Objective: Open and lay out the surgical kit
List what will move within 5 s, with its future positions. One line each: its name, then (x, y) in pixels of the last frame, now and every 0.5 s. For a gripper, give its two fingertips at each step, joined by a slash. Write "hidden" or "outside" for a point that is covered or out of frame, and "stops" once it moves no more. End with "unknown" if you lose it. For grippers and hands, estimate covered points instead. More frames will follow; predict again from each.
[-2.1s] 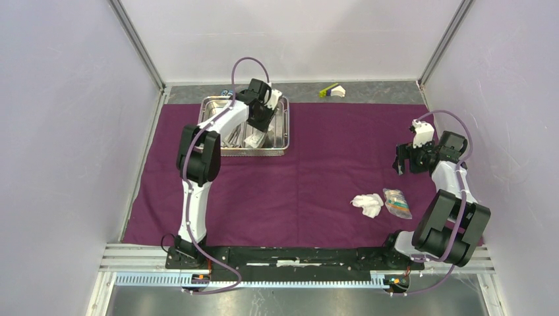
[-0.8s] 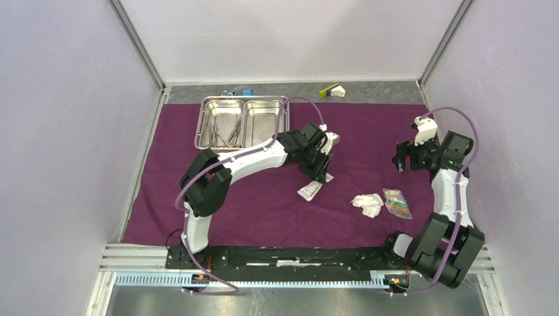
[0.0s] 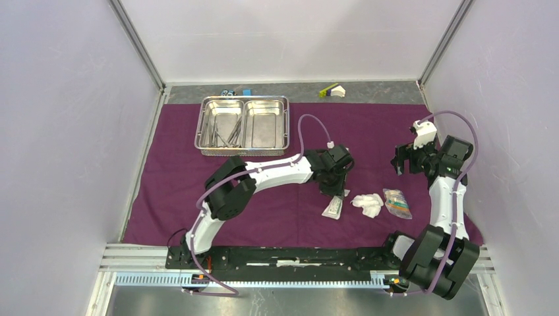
robot's left gripper: (336, 196)/(343, 197) (340, 195)/(347, 195) (340, 195)/(347, 195) (337, 195)/(344, 196) (339, 189)/(346, 189) (337, 190)/(344, 191) (335, 190)/(347, 191) (330, 190)/(352, 191) (322, 163)/(347, 170) (272, 117)/(296, 124) (243, 115)/(265, 127)
robot's right gripper: (392, 160)/(413, 153) (392, 161)/(413, 154) (392, 161)/(414, 154) (392, 161)/(414, 154) (392, 161)/(414, 154) (392, 161)/(414, 154) (392, 162)/(413, 154) (392, 162)/(413, 154) (390, 159)/(412, 149) (363, 146)/(381, 130) (332, 141)/(346, 125)

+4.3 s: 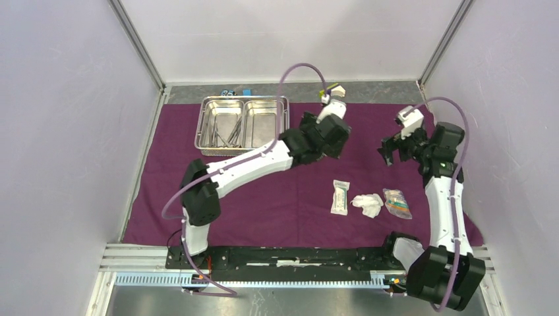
robot's left gripper: (308, 134)/(333, 143) (249, 121)/(270, 132) (241, 111)/(262, 123) (234, 107)/(256, 119) (231, 105)/(253, 117) (229, 104)/(251, 116) (217, 104)/(240, 114) (212, 102)/(236, 110) (210, 99)/(233, 104) (206, 100)/(228, 102) (207, 99)/(229, 102)
robot's right gripper: (378, 148)/(400, 134) (346, 149)/(362, 133) (328, 134)/(343, 119) (331, 131)/(346, 116) (336, 128)/(351, 114) (353, 121)/(371, 108) (356, 122)/(373, 110) (362, 119)/(379, 107) (372, 114)/(391, 103) (376, 101)/(396, 90) (382, 111)/(402, 102)

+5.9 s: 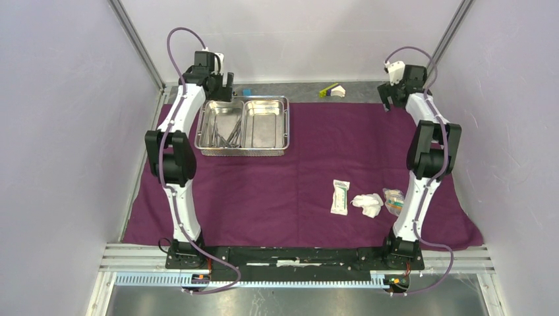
robot's left gripper: (205, 97)/(228, 99) (219, 111)/(239, 116) (235, 121)/(253, 131) (227, 130)/(244, 139) (220, 122)/(235, 126) (213, 122)/(227, 126) (212, 125)/(226, 129) (212, 126)/(226, 129) (211, 126)/(225, 129) (212, 132)/(226, 135) (213, 133)/(227, 136)
robot's right gripper: (388, 105)/(409, 96) (374, 120)/(393, 110) (368, 135)/(385, 124) (367, 134)/(384, 123) (367, 134)/(383, 123) (366, 134)/(383, 123) (367, 124)/(383, 111) (361, 129)/(377, 117) (362, 127)/(378, 114) (371, 138)/(388, 123) (377, 136)/(394, 121)

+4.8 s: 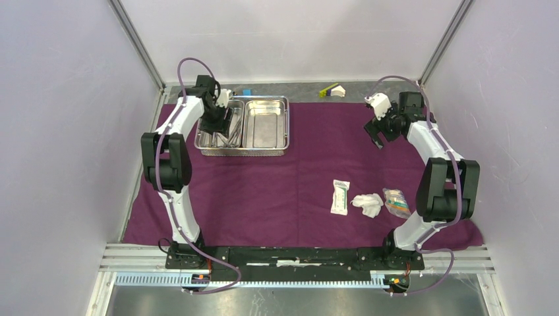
robot's right gripper: (374, 141)/(391, 126) (378, 130)/(396, 113) (372, 129)/(388, 112) (373, 127)/(389, 110) (372, 129)/(388, 111) (372, 130)/(388, 111) (368, 132)/(383, 113) (366, 135)/(380, 116) (364, 136)/(377, 116) stops

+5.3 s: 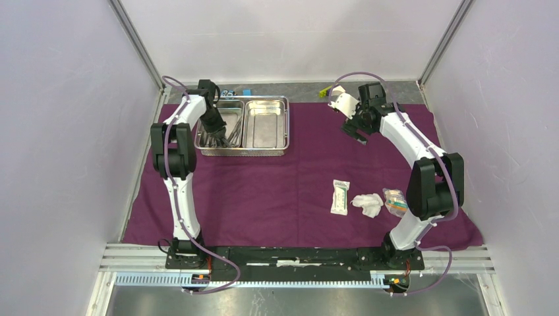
slim metal instrument: (222, 139) (223, 137) (224, 136) (226, 126) (223, 118) (215, 129) (209, 151) (203, 174) (198, 194) (194, 198) (194, 198)
robot's left gripper: (220, 139)/(223, 137) (221, 138)/(222, 137) (223, 132)/(224, 132) (222, 118)/(223, 118) (219, 107)/(220, 106) (211, 117)/(212, 117) (198, 135)/(200, 135) (199, 163)/(200, 163) (199, 181)/(201, 181) (195, 188)/(196, 188) (196, 187)/(197, 187)
robot's right gripper: (362, 137)/(374, 116) (362, 137)/(374, 116) (361, 137)/(373, 117) (361, 137)/(373, 117) (353, 112)/(367, 91) (349, 116)/(366, 95) (356, 135)/(374, 110) (348, 149)/(364, 127) (341, 158)/(356, 137) stops

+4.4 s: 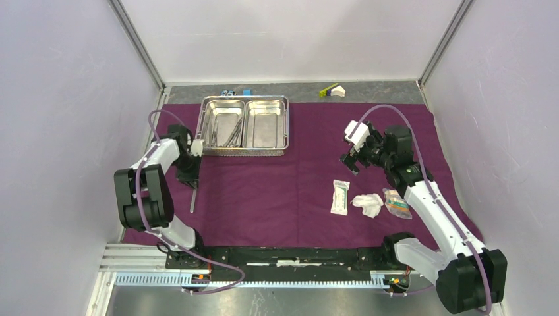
robot's left gripper: (195, 187)/(197, 187) (196, 187)/(197, 187) (197, 188)/(198, 188) (201, 183)/(202, 183) (208, 182)/(209, 182) (206, 182)/(207, 182) (205, 184)/(206, 184) stops

